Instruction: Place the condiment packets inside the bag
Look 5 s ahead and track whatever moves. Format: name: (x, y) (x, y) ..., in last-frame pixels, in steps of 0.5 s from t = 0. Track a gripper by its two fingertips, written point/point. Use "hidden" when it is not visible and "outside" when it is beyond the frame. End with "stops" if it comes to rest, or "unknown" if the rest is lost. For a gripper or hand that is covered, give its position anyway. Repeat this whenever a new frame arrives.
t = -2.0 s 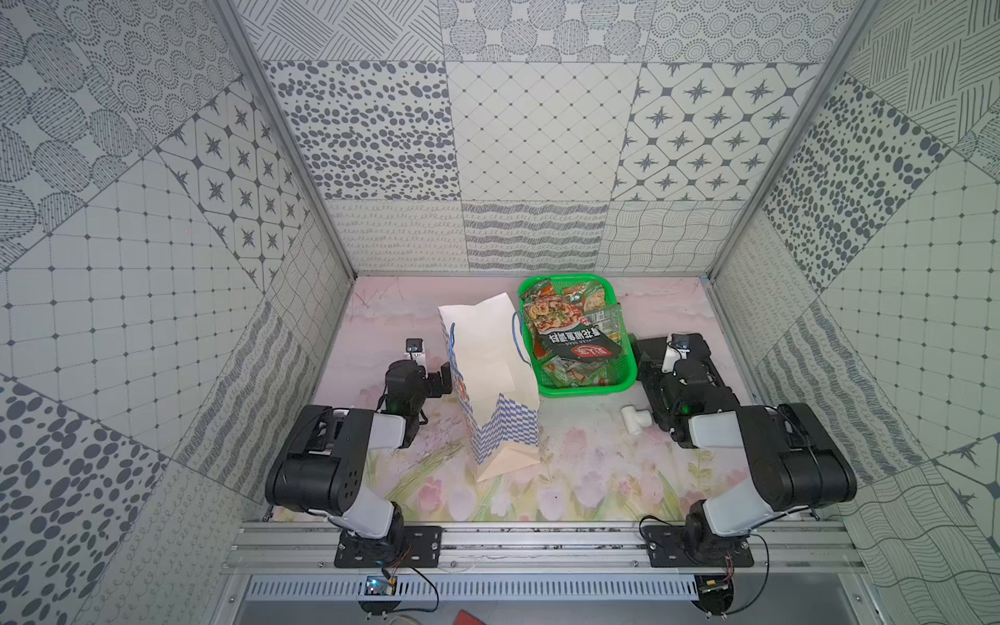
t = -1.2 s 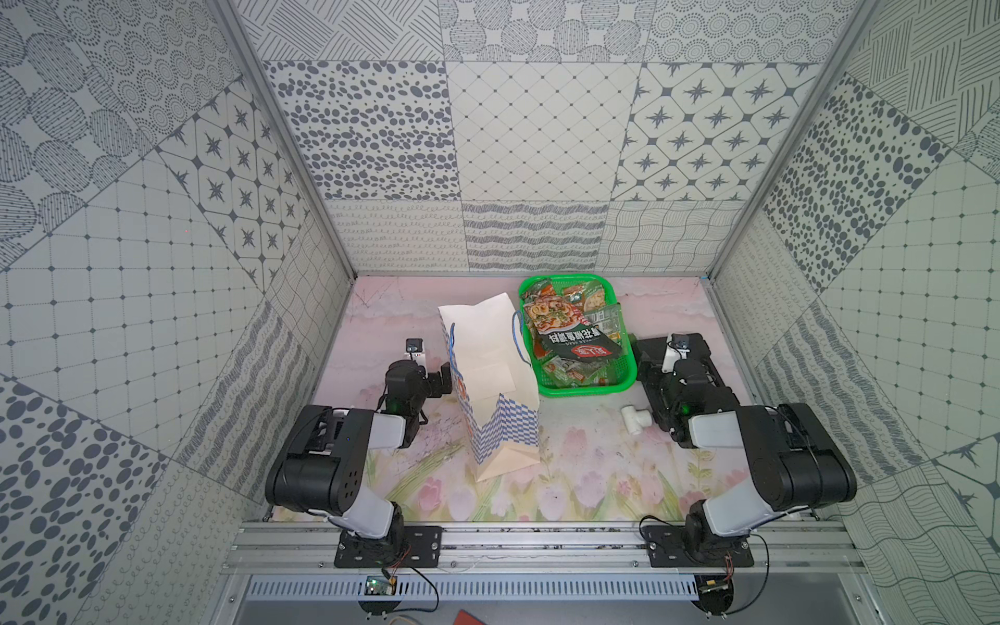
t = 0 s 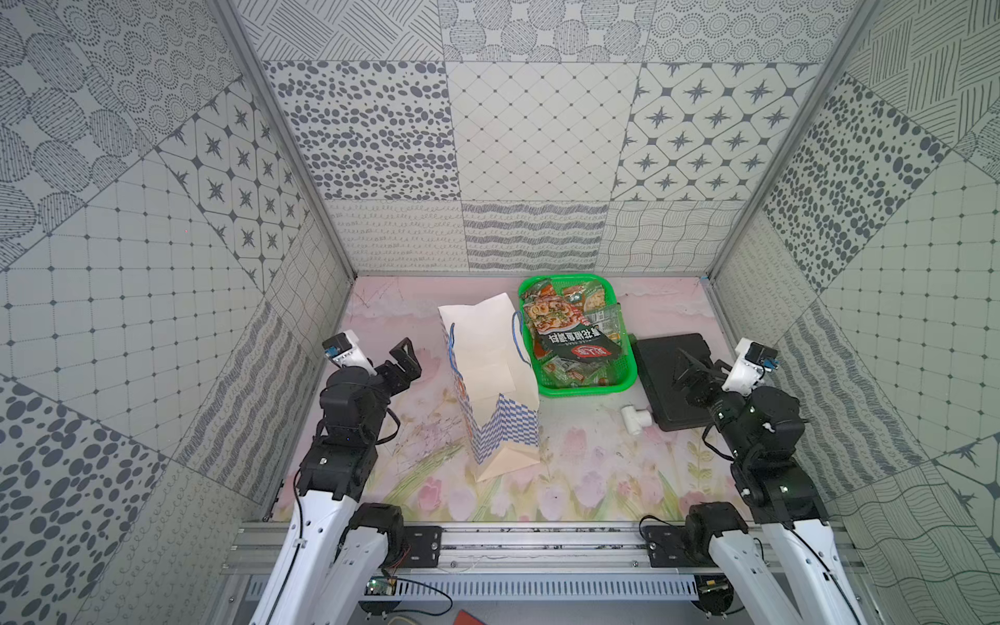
blue checkered paper bag: (494, 384) (494, 384) (494, 384) (494, 384) (496, 382) (494, 363) (482, 344) stops
robot's left gripper: (371, 360)/(408, 341) (390, 390)/(417, 371) (419, 389)/(437, 372) (439, 363)/(455, 349) (455, 338)/(456, 338) (419, 299)/(421, 298) (386, 302)/(387, 301) (375, 321)/(377, 321) (397, 316)/(398, 316) (402, 315)/(408, 312) (390, 320)/(414, 307)
robot's right gripper: (675, 352)/(713, 361) (634, 385)/(653, 387) (581, 380)/(595, 372) (505, 345)/(533, 330) (522, 316)/(526, 314) (559, 280)/(561, 280) (537, 280)/(538, 280) (540, 288)/(543, 288) (536, 284)/(557, 283) (569, 320)/(600, 313) (545, 366)/(574, 340)

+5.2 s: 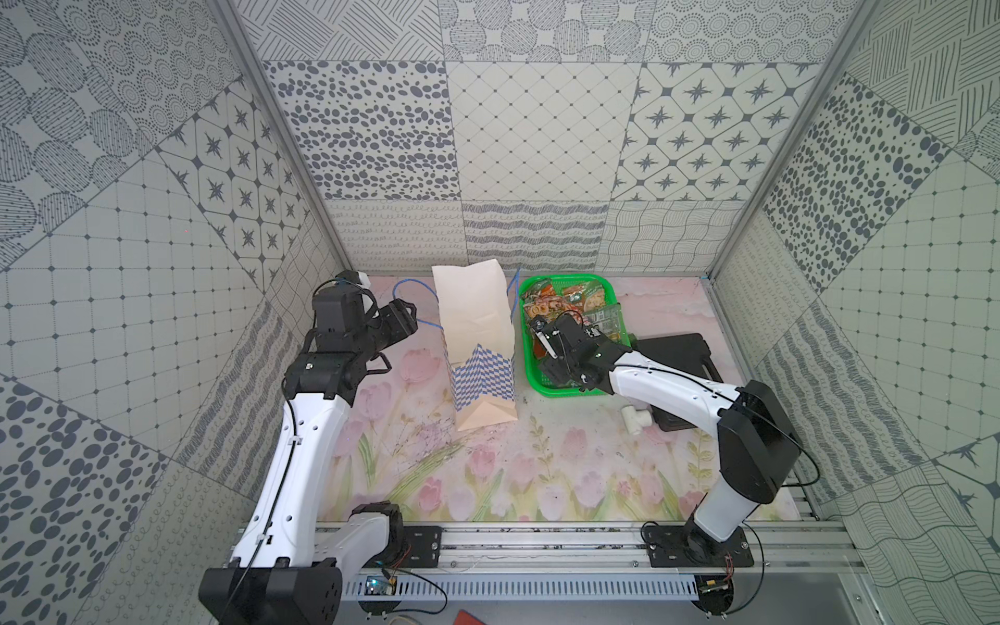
large black condiment packet: (572, 331) (572, 330) (581, 312) (552, 271) (508, 231) (463, 258) (478, 296) (483, 352) stops
robot's right gripper: (550, 361)/(574, 338) (568, 335)/(570, 333) (599, 302)/(600, 302) (613, 247)/(614, 248) (541, 233)/(542, 234) (489, 259)/(490, 260) (496, 292)/(498, 293) (472, 273)/(503, 277) (564, 281)/(603, 281) (598, 313)/(627, 321) (574, 344)/(604, 347)

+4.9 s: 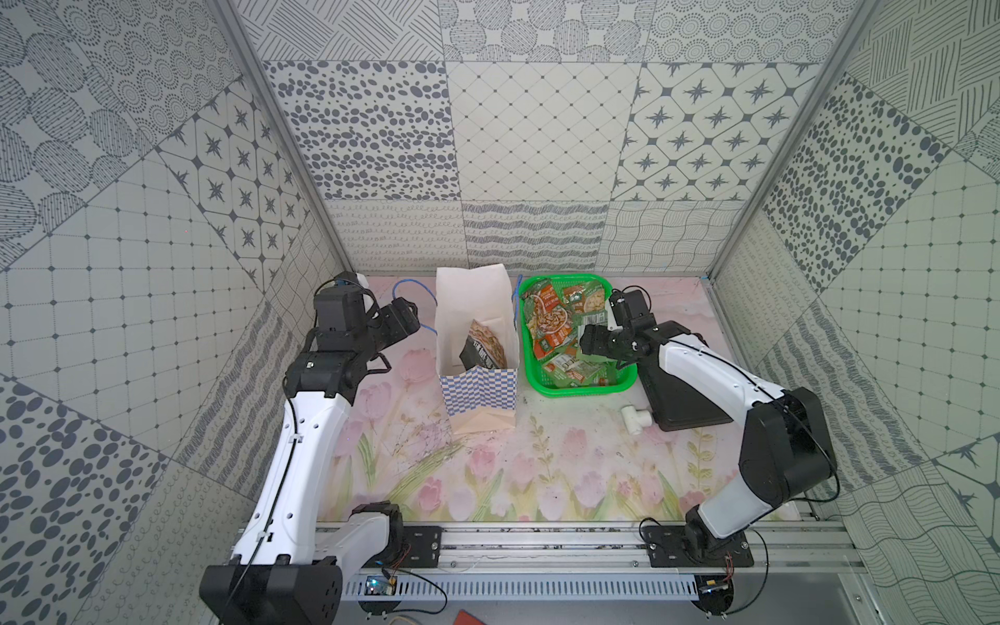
green and yellow condiment packet: (598, 336) (597, 336) (597, 330) (597, 318) (592, 299) (566, 259) (466, 273) (448, 342) (463, 347) stops
robot's right gripper: (580, 342)/(610, 347) (569, 344)/(599, 340) (584, 342)/(601, 338) (605, 327)/(605, 327) (607, 298)/(608, 298) (569, 268)/(570, 268) (478, 289)/(479, 289) (457, 306)/(471, 305) (505, 293)/(532, 285) (561, 287)/(589, 289) (534, 310)/(552, 311)

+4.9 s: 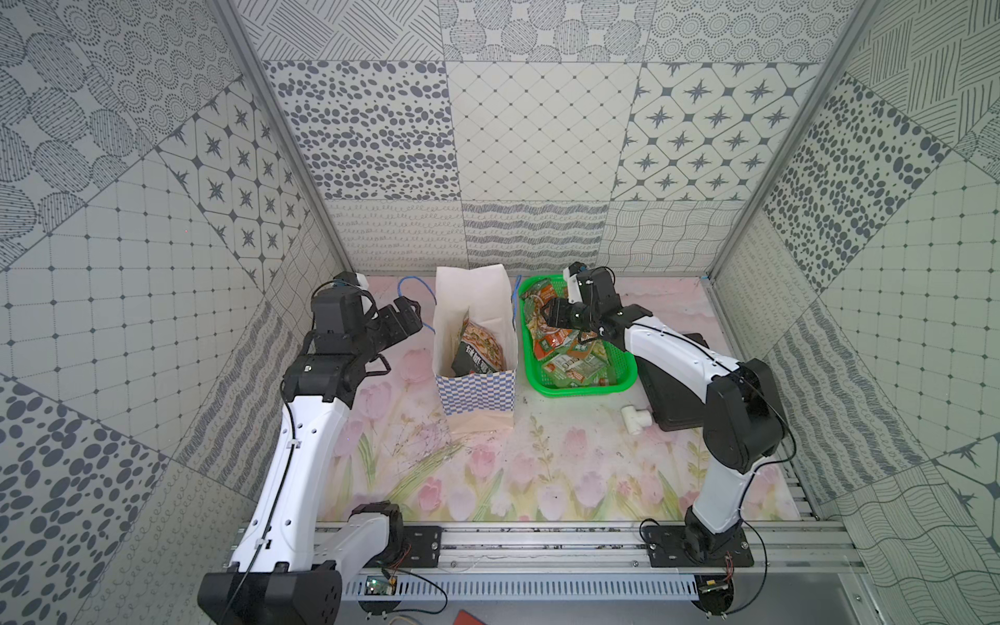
green plastic basket: (577, 336) (577, 336) (577, 336) (577, 336) (577, 336) (577, 336) (577, 336) (577, 336) (577, 336) (577, 341) (580, 368)
green condiment packet: (544, 303) (544, 303) (545, 303) (555, 276) (526, 259) (481, 260) (464, 348) (459, 348) (459, 348) (459, 348) hidden
green and orange condiment packet: (581, 303) (581, 303) (581, 303) (581, 303) hidden hidden (581, 303) (581, 303) (581, 303) (583, 308) (589, 332)
light green condiment packet: (577, 367) (577, 367) (577, 367) (577, 367) (577, 367) (577, 367) (577, 367) (577, 367) (577, 367) (577, 373) (579, 404)
robot's left gripper: (383, 325)/(419, 306) (383, 325)/(418, 306) (382, 325)/(418, 306) (383, 325)/(418, 306) (383, 325)/(419, 306) (384, 325)/(419, 307) (382, 325)/(418, 306) (381, 325)/(418, 307) (385, 325)/(423, 310) (408, 318)/(447, 312) (471, 329)/(508, 335)
robot's right gripper: (540, 310)/(558, 311) (521, 313)/(535, 314) (529, 316)/(530, 316) (556, 277)/(557, 277) (533, 265)/(534, 265) (490, 262)/(492, 261) (459, 307)/(478, 294) (513, 307)/(535, 295) (584, 333)/(603, 332) (572, 380)/(587, 380) (573, 417)/(588, 415)

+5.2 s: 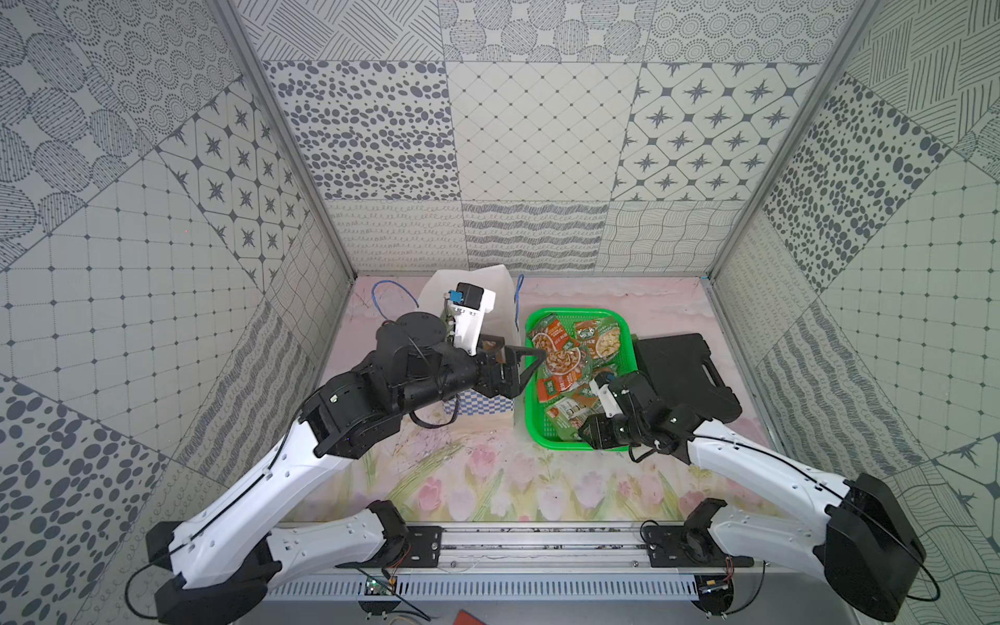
green and orange condiment packet: (592, 342) (597, 356) (598, 356) (598, 356) (598, 357) (598, 358) (601, 350) (600, 330) (592, 292) (534, 284) (484, 303)
light green condiment packet: (580, 416) (584, 436) stops
robot's left gripper: (505, 341)/(544, 354) (561, 359)/(607, 384) (565, 376)/(610, 401) (578, 393)/(618, 415) (582, 386)/(605, 394) (597, 385)/(599, 386) (606, 379)/(607, 380) (604, 351)/(606, 352) (600, 296)/(602, 297) (532, 244)/(534, 244) (483, 273)/(485, 273)
robot's right gripper: (579, 434)/(594, 432) (590, 434)/(621, 432) (648, 377)/(683, 396) (673, 388)/(709, 409) (670, 392)/(707, 410) (666, 390)/(701, 406) (659, 393)/(694, 408) (653, 393)/(686, 407) (653, 393)/(686, 407) (648, 393)/(680, 406) (638, 395)/(670, 405)

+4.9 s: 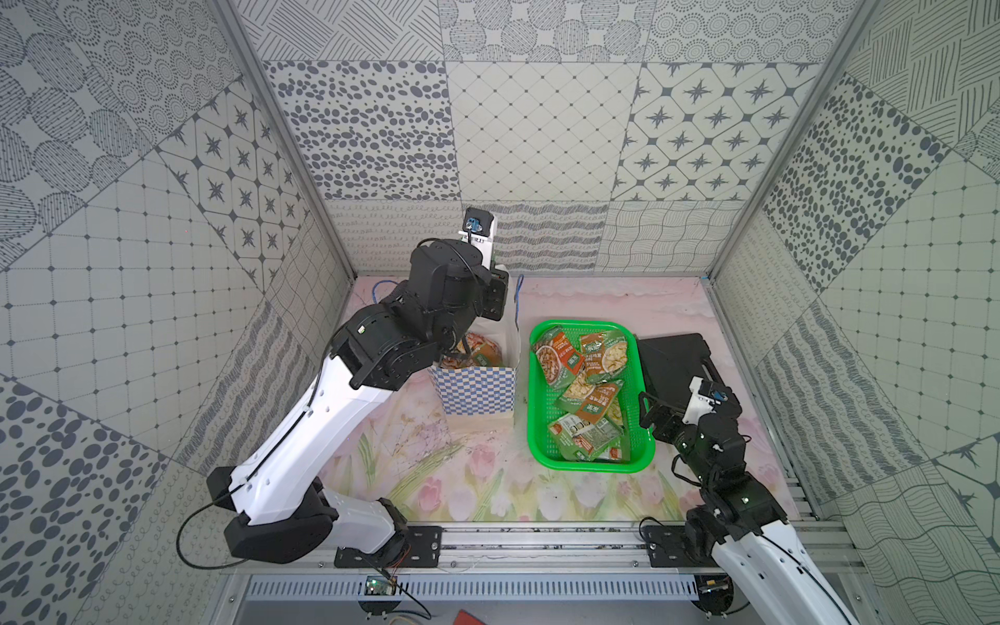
green and orange condiment packet: (484, 292) (481, 347) hidden (486, 350) stops
robot's left gripper: (490, 265)/(492, 265) (449, 297)/(494, 304) (504, 328)/(553, 349) (559, 365)/(602, 394) (579, 400)/(617, 428) (581, 418)/(617, 443) (582, 412)/(615, 436) (587, 397)/(622, 419) (603, 403)/(639, 429) (592, 393)/(621, 417) (596, 395)/(597, 396)
robot's right gripper: (641, 394)/(673, 405) (634, 395)/(666, 405) (642, 392)/(675, 403) (663, 395)/(698, 411) (680, 397)/(715, 419) stops

